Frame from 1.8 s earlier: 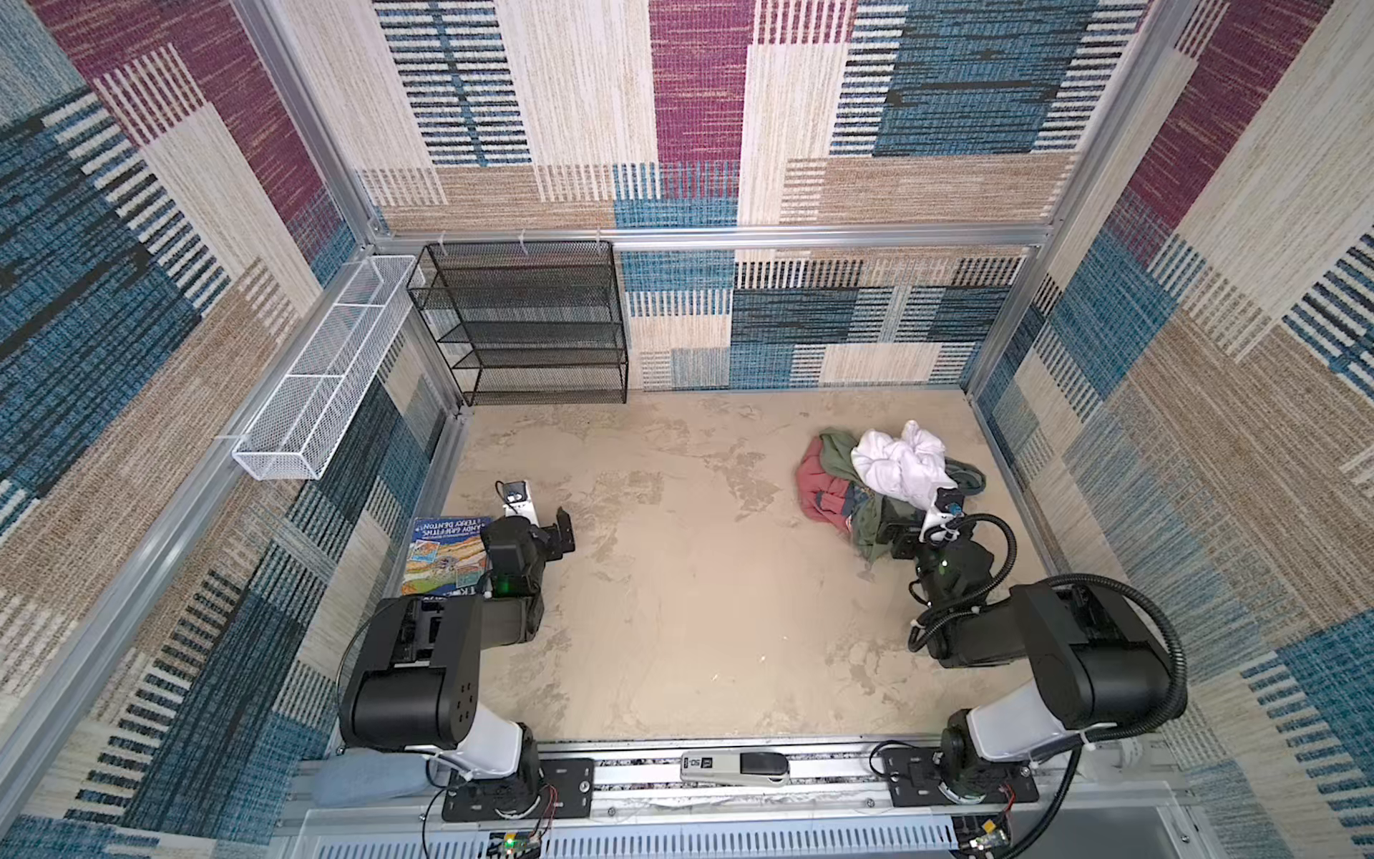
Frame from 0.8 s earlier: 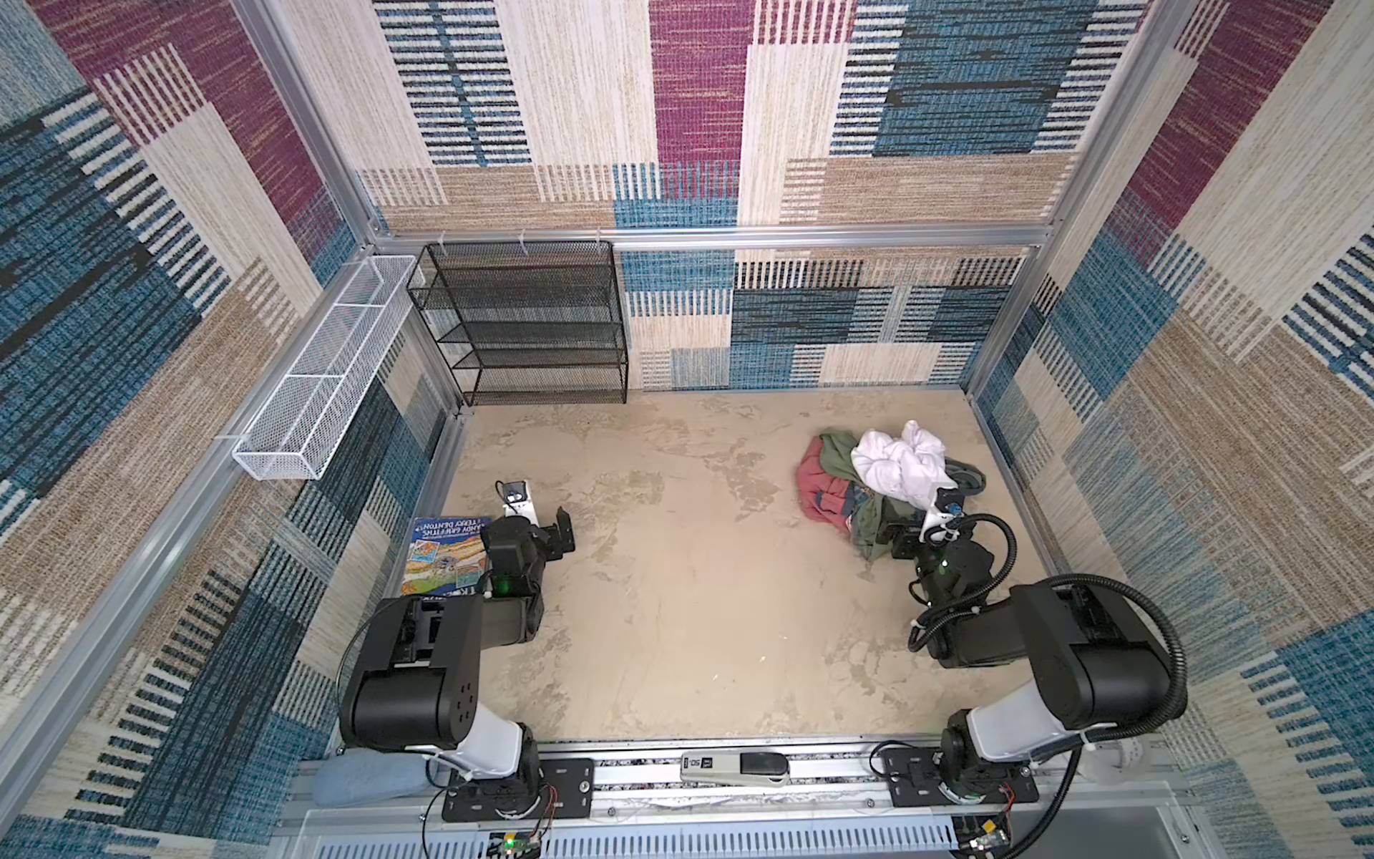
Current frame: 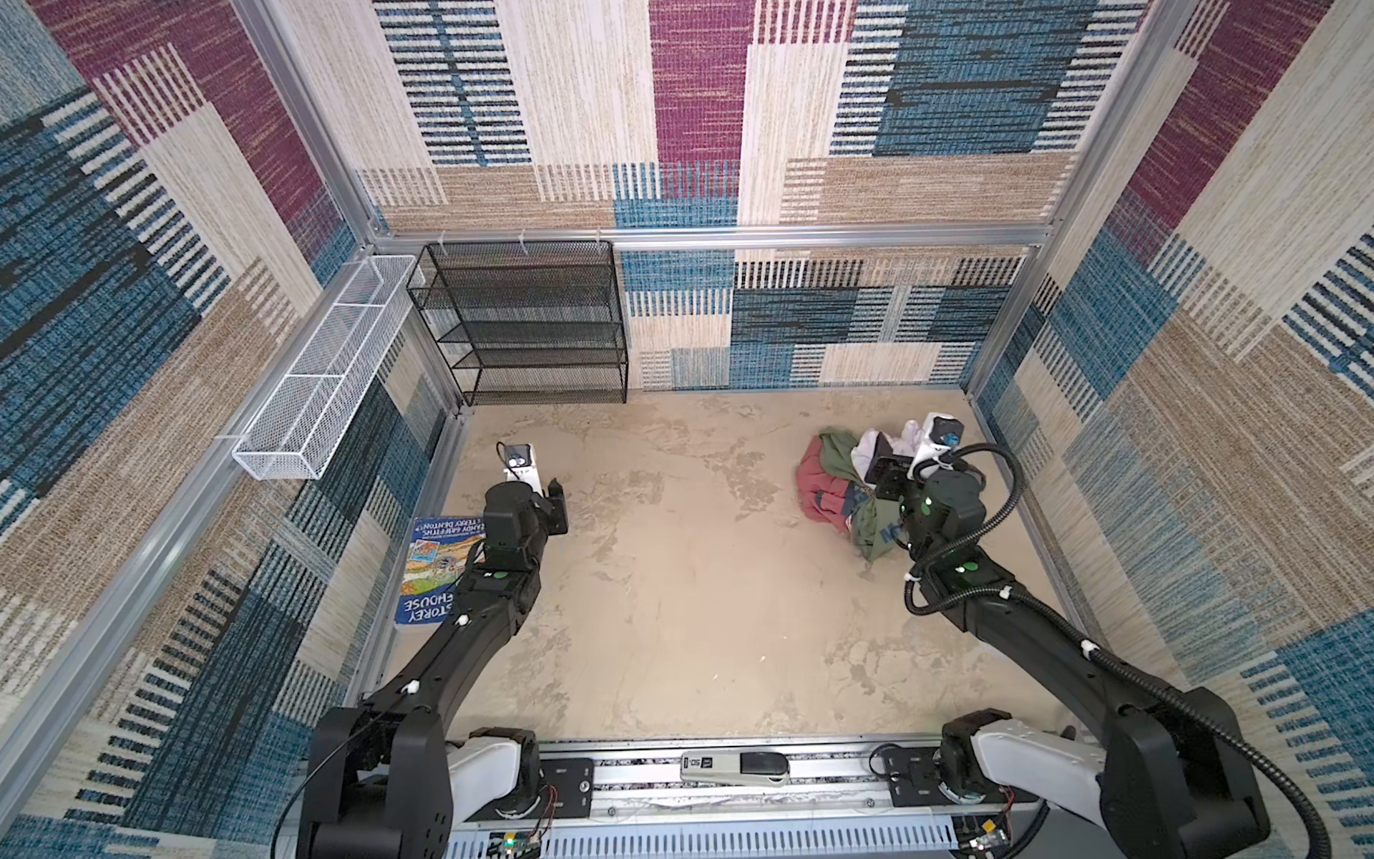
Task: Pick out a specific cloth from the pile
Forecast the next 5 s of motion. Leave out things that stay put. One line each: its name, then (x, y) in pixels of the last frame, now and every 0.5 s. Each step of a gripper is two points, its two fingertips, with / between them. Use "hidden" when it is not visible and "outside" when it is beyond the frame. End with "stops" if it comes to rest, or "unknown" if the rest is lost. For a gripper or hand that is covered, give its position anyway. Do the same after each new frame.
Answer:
red shirt with dark trim: (829, 487) (829, 487) (829, 487) (829, 487) (833, 486) (837, 483) (840, 471) (852, 465) (859, 460) (856, 438) (841, 391)
white cloth: (904, 464) (904, 464) (904, 464) (904, 464) (905, 464) (907, 465) (914, 483) (921, 494) stops
robot's left gripper: (525, 485)/(556, 483) (543, 494)/(572, 489) (547, 496)/(575, 492) (549, 500)/(577, 495) (549, 500)/(577, 495) (547, 496)/(575, 492) (547, 492)/(574, 487) (546, 492)/(573, 487) (545, 491)/(572, 486) (541, 478)/(569, 473) (541, 479)/(568, 472)
robot's right gripper: (879, 436)/(930, 444) (787, 461)/(820, 456) (777, 468)/(807, 463) (791, 474)/(815, 470) (807, 474)/(809, 474) (817, 450)/(819, 450) (830, 428)/(832, 428) (843, 408)/(845, 408) (854, 382)/(856, 382) (867, 331)/(869, 332) (869, 277)/(871, 277)

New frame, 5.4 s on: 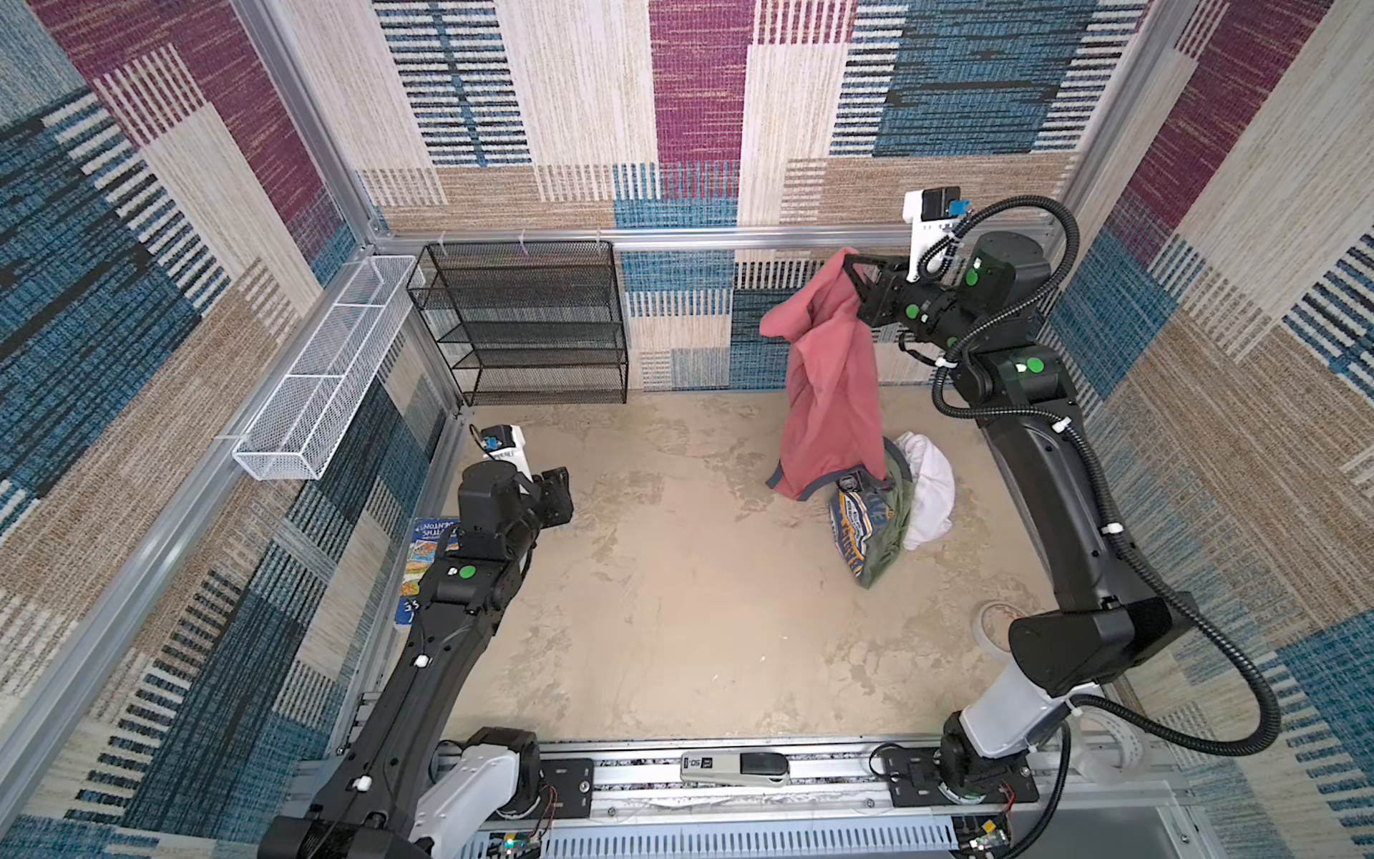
red shirt with dark trim: (829, 380) (751, 382) (681, 427) (630, 475) (611, 508) (605, 533) stops
robot's left gripper: (538, 478)/(565, 471) (528, 481)/(556, 473) (502, 498)/(533, 490) (498, 512)/(532, 505) (502, 508)/(536, 501) (511, 509)/(544, 503) (529, 507)/(559, 501) (563, 508)/(590, 503) (634, 505)/(659, 505) (676, 523)/(697, 526) (681, 530)/(699, 533)
robot's right gripper: (844, 260)/(846, 260) (755, 263)/(756, 262) (656, 314)/(657, 313) (585, 388)/(587, 387) (563, 456)/(564, 455) (565, 513)/(577, 505) (574, 498)/(594, 485) (647, 491)/(668, 481) (745, 467)/(769, 461) (800, 467)/(826, 465) (804, 472)/(829, 472)

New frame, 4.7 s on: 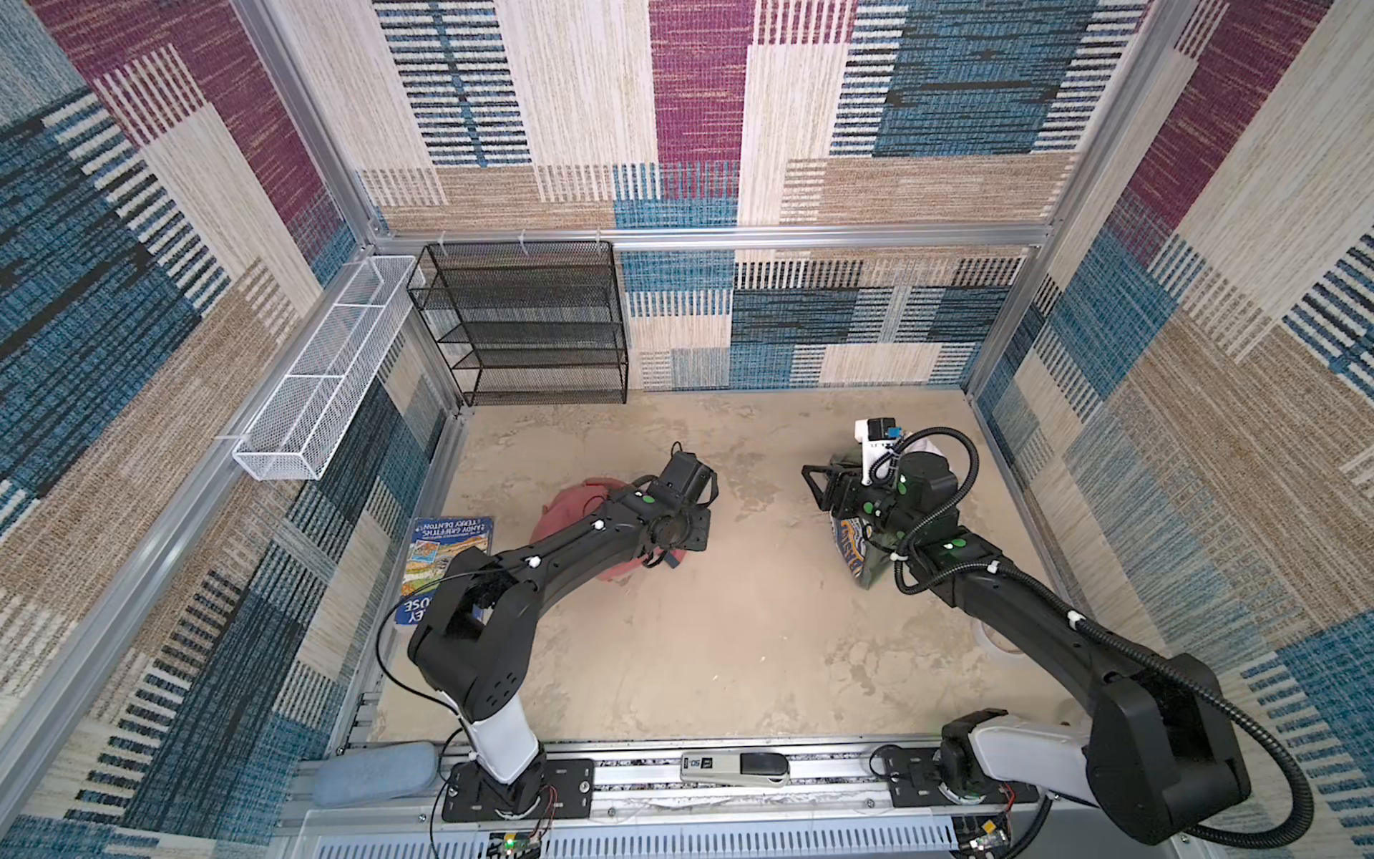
red shirt with dark trim: (608, 528) (608, 528) (608, 528) (608, 528) (611, 524) (608, 518) (584, 519) (579, 530) stops
robot's left gripper: (680, 526)/(699, 529) (680, 537)/(697, 539) (680, 542)/(696, 544) (684, 543)/(685, 543) (689, 509)/(690, 510) (659, 458)/(660, 458) (563, 446)/(564, 445) (540, 477)/(541, 477) (547, 502)/(548, 502) (547, 523)/(548, 523) (544, 527)/(559, 524)

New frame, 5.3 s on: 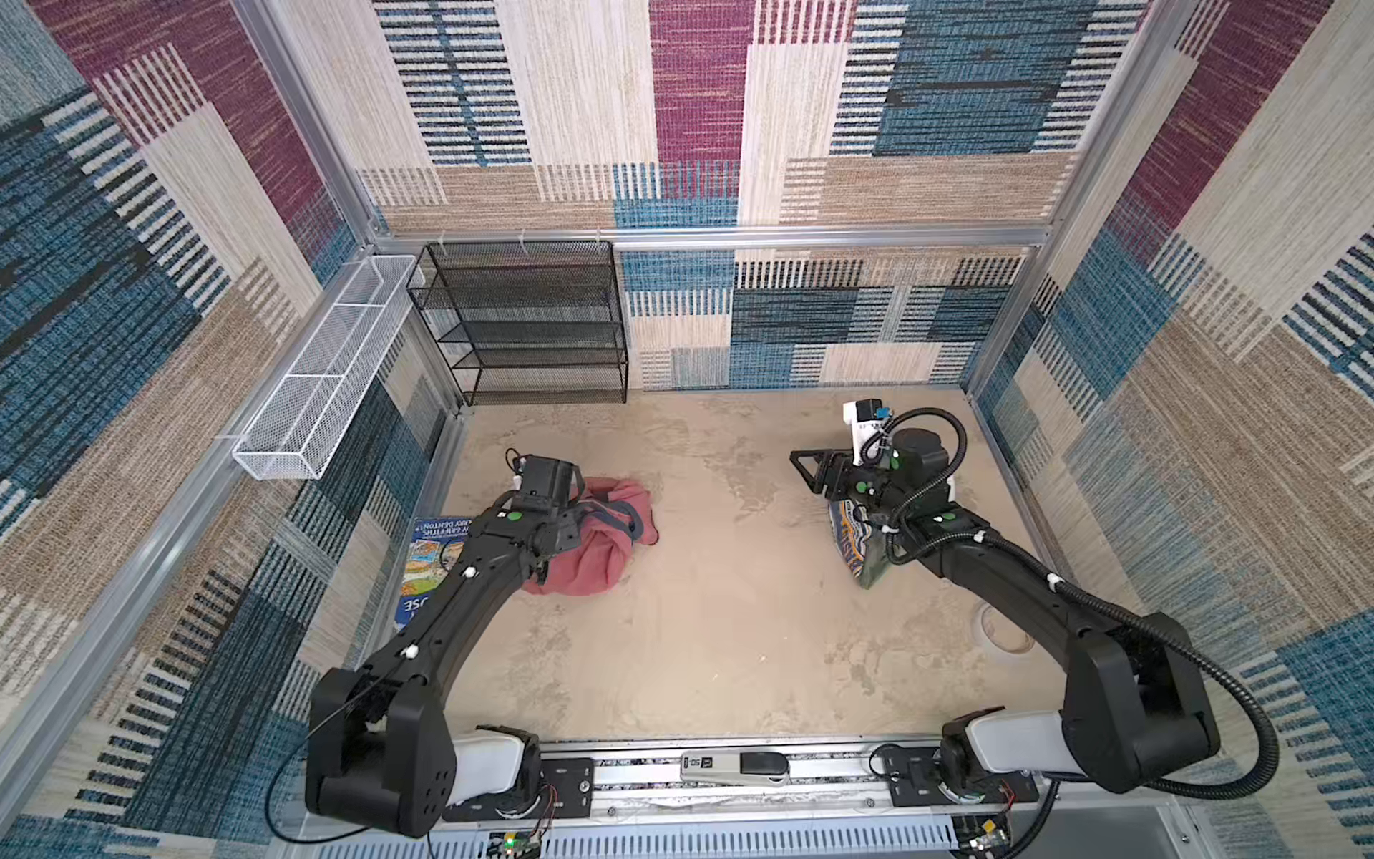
red shirt with dark trim: (588, 537) (588, 537) (586, 537) (586, 537) (586, 537) (589, 535) (609, 531) stops
robot's left gripper: (533, 535)/(558, 528) (510, 589)/(532, 576) (496, 601)/(515, 582) (504, 586)/(520, 569) (511, 564)/(512, 563) (514, 519)/(515, 518) (593, 483)/(594, 482) (639, 509)/(640, 509) (629, 511)/(648, 511) (579, 484)/(620, 480) (507, 522)/(548, 512)
robot's right gripper: (792, 455)/(813, 455) (781, 454)/(800, 453) (774, 454)/(792, 454) (768, 447)/(785, 448) (767, 446)/(784, 447) (769, 449)/(786, 450) (771, 451)/(788, 452) (772, 455)/(790, 456) (774, 452)/(798, 453) (818, 434)/(860, 435) (880, 488)/(934, 497)

